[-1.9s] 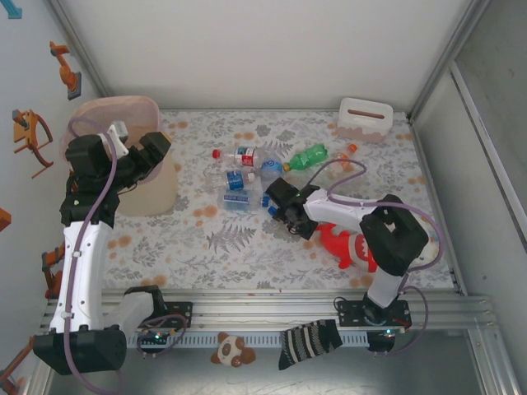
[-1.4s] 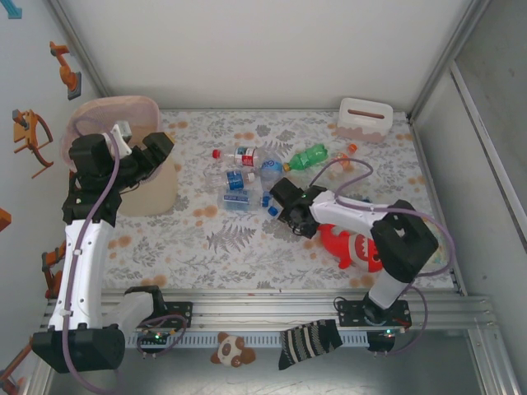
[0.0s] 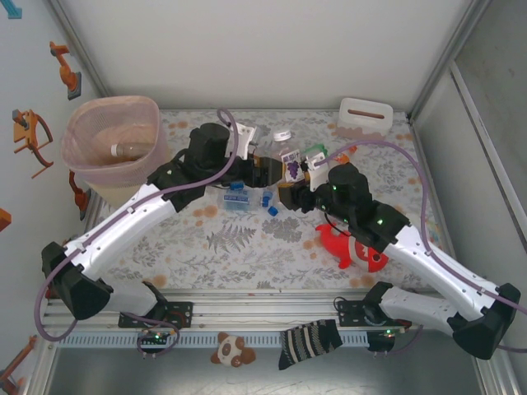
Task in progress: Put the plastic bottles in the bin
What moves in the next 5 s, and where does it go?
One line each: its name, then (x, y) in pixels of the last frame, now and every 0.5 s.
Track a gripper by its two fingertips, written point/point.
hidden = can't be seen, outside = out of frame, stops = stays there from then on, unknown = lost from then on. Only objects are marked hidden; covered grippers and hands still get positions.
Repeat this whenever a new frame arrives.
white-capped bottle with purple grape label: (288, 163) (287, 161) (275, 159) (223, 141) (165, 121) (142, 132) hidden hidden hidden hidden hidden
robot's left gripper: (269, 162)/(284, 168) (280, 168)/(291, 174) (274, 162)/(284, 166) (225, 138)/(236, 140) (134, 98)/(148, 98) (123, 120)/(134, 119) (147, 156)/(156, 154) (152, 167)/(163, 164) (141, 160)/(158, 155) (133, 150)/(151, 146) (126, 149)/(146, 146)
robot's right gripper: (279, 185)/(297, 175) (279, 184)/(296, 174) (278, 187)/(300, 174) (287, 189)/(309, 176) (287, 191)/(310, 179) (285, 191)/(308, 178) (285, 191)/(307, 178) (288, 189)/(311, 177) (302, 183)/(328, 178) (316, 183)/(341, 185) (336, 194)/(359, 205)

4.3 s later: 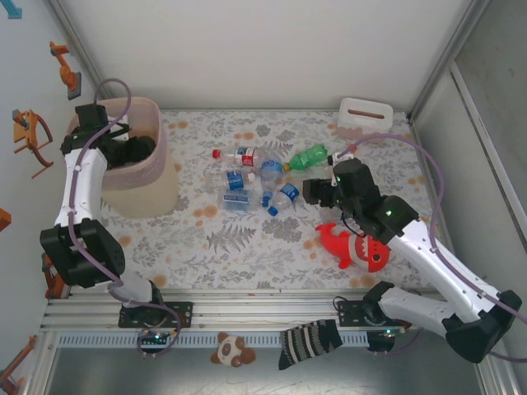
blue-capped bottle with teal and red label: (343, 207) (343, 207) (343, 207) (343, 207) (343, 207) (343, 207) (344, 207) (347, 203) (353, 180) (341, 152) (302, 140)
robot's left gripper: (136, 156)/(154, 151) (130, 149)/(149, 145) (124, 148)/(145, 144) (121, 148)/(142, 144) (119, 148)/(139, 143) (118, 148)/(138, 143) (117, 148)/(137, 143) (118, 148)/(137, 143) (116, 144)/(136, 139) (147, 123)/(166, 126) (222, 121)/(233, 139)
robot's right gripper: (309, 184)/(335, 182) (331, 186)/(356, 193) (333, 202)/(355, 216) (329, 205)/(348, 223) (326, 199)/(345, 217) (329, 191)/(346, 214) (331, 207)/(345, 227) (334, 209)/(343, 224) (344, 198)/(354, 209) (325, 162)/(337, 165) (292, 162)/(298, 152)

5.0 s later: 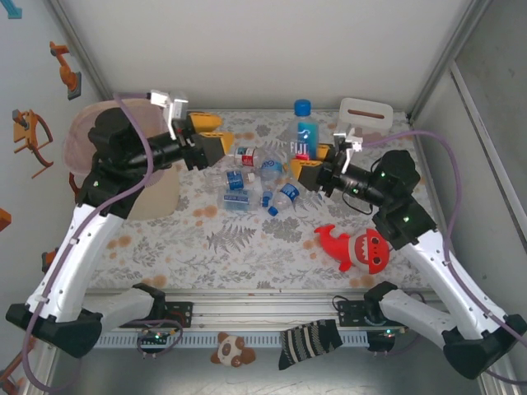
blue-capped bottle with teal and red label: (302, 140) (281, 151) (268, 157) (268, 158) (234, 135) (174, 122) (118, 134) (103, 154) hidden hidden hidden
robot's left gripper: (221, 121)/(232, 139) (271, 144)/(270, 175) (278, 158)/(275, 178) (277, 159)/(274, 178) (251, 140)/(254, 156) (171, 111)/(185, 117) (104, 131)/(120, 133) (93, 149)/(108, 151) (104, 170)/(121, 171) (108, 169)/(130, 170) (103, 153)/(127, 152)
robot's right gripper: (292, 162)/(299, 152) (266, 181)/(268, 164) (263, 185)/(264, 167) (263, 189)/(265, 163) (280, 194)/(290, 166) (283, 190)/(299, 166) (279, 192)/(295, 169) (277, 191)/(293, 168) (279, 190)/(295, 168) (283, 187)/(302, 168) (290, 180)/(312, 165)

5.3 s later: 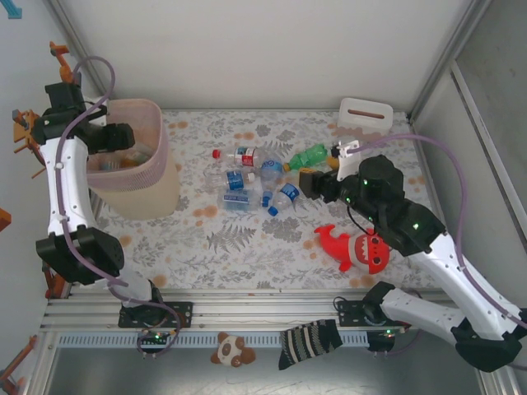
clear unlabelled bottle with white cap: (312, 180) (312, 180) (312, 180) (312, 180) (315, 180) (328, 175) (348, 162) (329, 148) (301, 141) (281, 140) (268, 135)
robot's left gripper: (105, 141)/(129, 139) (127, 131)/(147, 128) (157, 135)/(173, 135) (164, 136)/(179, 136) (164, 136)/(179, 136) (166, 135)/(181, 135) (176, 131)/(189, 132) (207, 123)/(217, 134) (252, 131)/(255, 155) (277, 130)/(281, 158) (286, 136)/(291, 156)
robot's right gripper: (302, 170)/(326, 161) (324, 161)/(345, 168) (325, 179)/(342, 192) (319, 187)/(328, 202) (319, 189)/(325, 201) (324, 193)/(328, 201) (335, 183)/(341, 190) (313, 175)/(321, 173) (291, 176)/(295, 168) (276, 175)/(280, 167) (271, 176)/(275, 167)

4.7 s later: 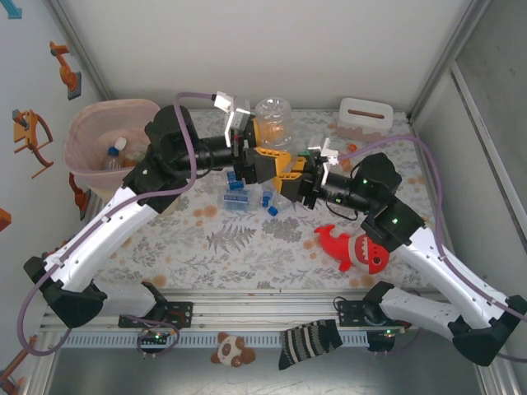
clear unlabelled bottle with white cap: (275, 138) (263, 133) (250, 128) (166, 105) (128, 125) (117, 137) (123, 144) (125, 150) hidden hidden hidden
robot's left gripper: (284, 133)/(288, 160) (286, 136)/(290, 155) (260, 125)/(269, 140) (167, 105)/(184, 103) (106, 129)/(117, 112) (114, 144)/(114, 124) (131, 153)/(129, 135) (147, 162)/(145, 146) (153, 156)/(152, 135) (148, 156)/(147, 129) (136, 148)/(133, 117)
robot's right gripper: (272, 175)/(276, 167) (271, 175)/(275, 167) (279, 183)/(290, 163) (286, 183)/(299, 165) (286, 181)/(298, 164) (290, 181)/(303, 164) (293, 181)/(306, 165) (295, 182)/(309, 166) (298, 182)/(312, 166) (297, 182)/(311, 167) (292, 180)/(306, 167)

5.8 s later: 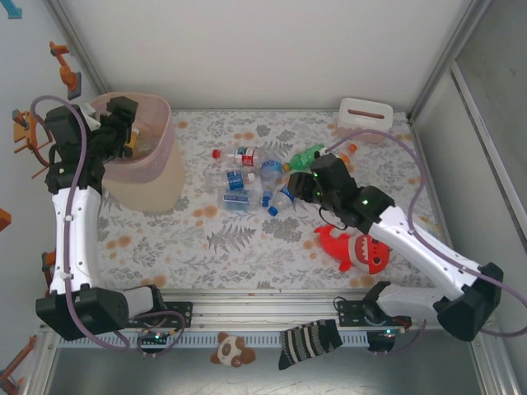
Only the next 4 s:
small blue-capped bottle with blue label: (286, 197) (286, 197) (286, 197) (287, 197) (288, 199) (293, 184) (281, 178) (269, 171) (267, 172)
robot's left gripper: (134, 130)/(138, 106) (144, 133)/(153, 116) (143, 133)/(154, 121) (143, 134)/(154, 122) (144, 135)/(155, 123) (154, 133)/(167, 125) (184, 126)/(194, 129) (237, 145)/(241, 165) (265, 156)/(264, 181)
robot's right gripper: (293, 181)/(310, 184) (283, 192)/(301, 201) (282, 188)/(299, 199) (278, 192)/(294, 203) (279, 195)/(291, 203) (284, 183)/(296, 189) (276, 181)/(287, 176) (263, 180)/(269, 168) (261, 186)/(264, 171)

